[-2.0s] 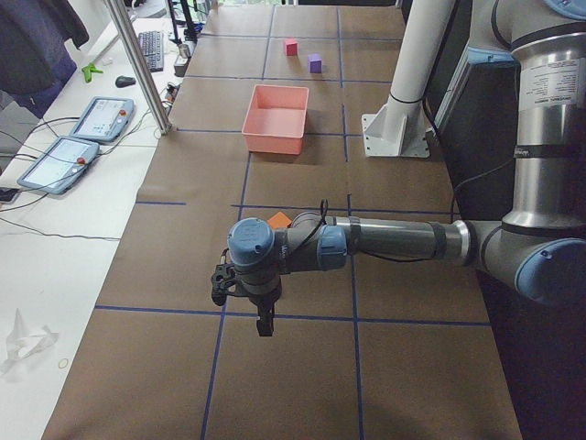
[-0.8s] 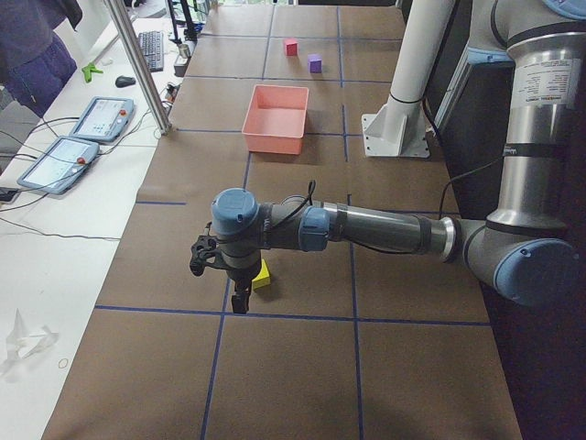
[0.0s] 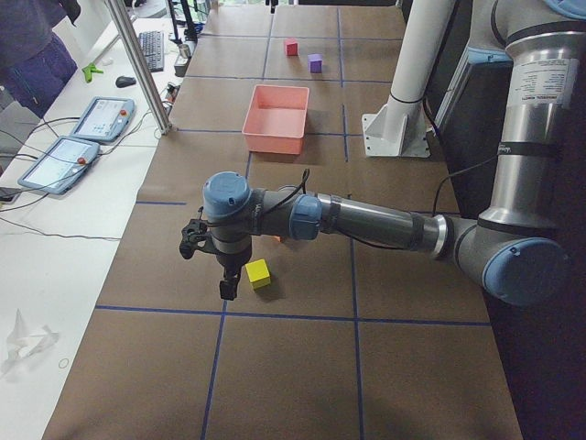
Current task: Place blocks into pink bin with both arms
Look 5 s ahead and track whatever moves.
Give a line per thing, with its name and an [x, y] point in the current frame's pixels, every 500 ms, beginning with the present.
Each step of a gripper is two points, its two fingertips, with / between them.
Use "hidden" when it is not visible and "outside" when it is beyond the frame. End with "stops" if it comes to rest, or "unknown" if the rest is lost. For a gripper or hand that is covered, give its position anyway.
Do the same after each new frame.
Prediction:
red block: [291, 47] [291, 47] [291, 47] [291, 47] [289, 46] [279, 49] [264, 54] [263, 82] [259, 123] stops
robot's left gripper: [233, 296]/[242, 264] [232, 295]/[242, 263] [232, 294]/[241, 262] [232, 292]/[241, 260] [231, 291]/[241, 259] [231, 291]/[241, 259] [229, 287]/[239, 256] [227, 285]/[238, 254] [224, 276]/[237, 246] [224, 254]/[242, 229] [235, 233]/[256, 214]
robot's right gripper: [271, 11]/[266, 3] [276, 30]/[271, 22] [282, 43]/[277, 35] [288, 46]/[283, 38] [289, 48]/[285, 41] [275, 44]/[273, 38] [260, 56]/[262, 50] [257, 87]/[260, 80] [261, 89]/[264, 76] [256, 59]/[256, 47] [259, 29]/[255, 20]

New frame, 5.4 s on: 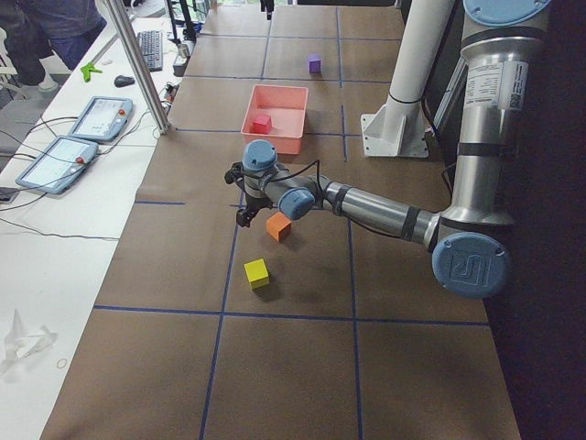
orange block: [279, 226] [279, 226] [279, 226] [279, 225] [280, 219] [265, 193] [259, 155] [260, 125] [263, 131] stops
robot's left gripper: [249, 225]/[269, 209] [265, 227]/[285, 212] [271, 234]/[290, 219] [274, 233]/[291, 219] [276, 223]/[286, 212] [264, 202]/[272, 191] [249, 155]/[254, 145] [260, 116]/[262, 107] [268, 114]/[272, 98] [264, 131]/[272, 117] [256, 142]/[265, 128]
robot's right gripper: [268, 19]/[262, 11] [272, 17]/[266, 9] [272, 17]/[266, 9] [272, 17]/[267, 9] [274, 17]/[268, 10] [276, 17]/[270, 10] [276, 18]/[271, 10] [275, 18]/[270, 10] [273, 20]/[269, 13] [292, 39]/[288, 31] [310, 57]/[306, 48]

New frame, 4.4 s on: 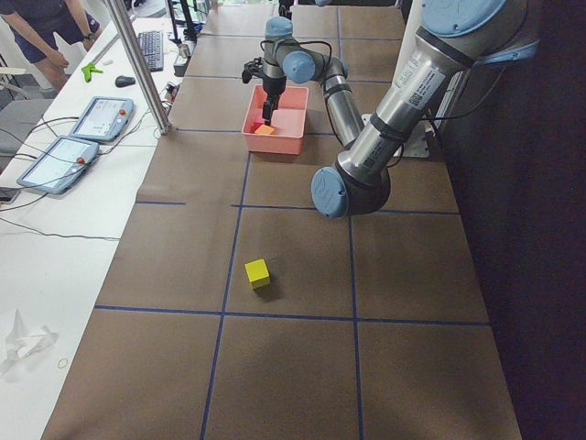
purple block: hidden hidden [315, 63] [315, 63] [308, 60] [287, 54] [284, 69] [291, 97] [295, 118] stops
robot's left gripper: [267, 126]/[274, 111] [257, 141]/[266, 126] [256, 143]/[265, 128] [256, 143]/[265, 128] [251, 145]/[261, 130] [234, 179]/[251, 163] [226, 231]/[247, 211] [233, 249]/[252, 227] [245, 264]/[258, 239] [251, 280]/[250, 252] [255, 281]/[250, 255]
robot's right gripper: [285, 33]/[281, 25] [306, 53]/[303, 44] [315, 61]/[311, 51] [317, 67]/[313, 58] [310, 61]/[308, 55] [287, 56]/[286, 50] [277, 66]/[278, 59] [276, 83]/[278, 73] [268, 69]/[268, 57] [256, 42]/[255, 31] [253, 28]/[250, 18]

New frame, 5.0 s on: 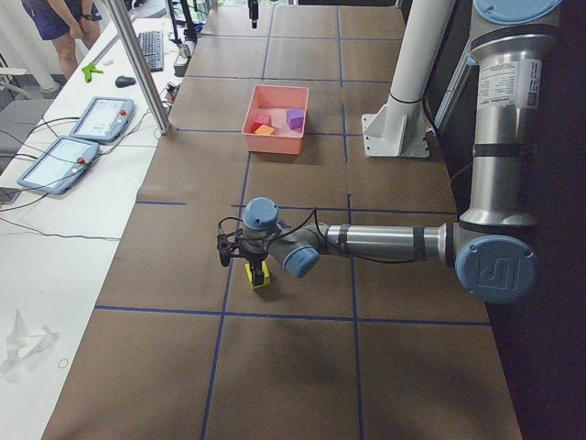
yellow block: [257, 273] [257, 273] [255, 268] [249, 250] [242, 232] [251, 179] [261, 124] [272, 109] [285, 120] [294, 127] [294, 127]
robot's left gripper: [255, 281]/[251, 255] [260, 283]/[255, 257] [264, 284]/[260, 260] [262, 281]/[259, 259] [249, 245]/[248, 231] [238, 160]/[236, 149] [260, 116]/[258, 107] [271, 118]/[271, 104] [237, 159]/[245, 143] [195, 214]/[211, 194] [199, 294]/[215, 264]
robot's right gripper: [253, 27]/[250, 18] [254, 28]/[252, 18] [256, 28]/[253, 18] [257, 28]/[254, 18] [263, 29]/[260, 21] [274, 17]/[269, 10] [284, 11]/[278, 4] [285, 11]/[280, 3] [285, 11]/[281, 3] [292, 8]/[290, 1] [300, 6]/outside

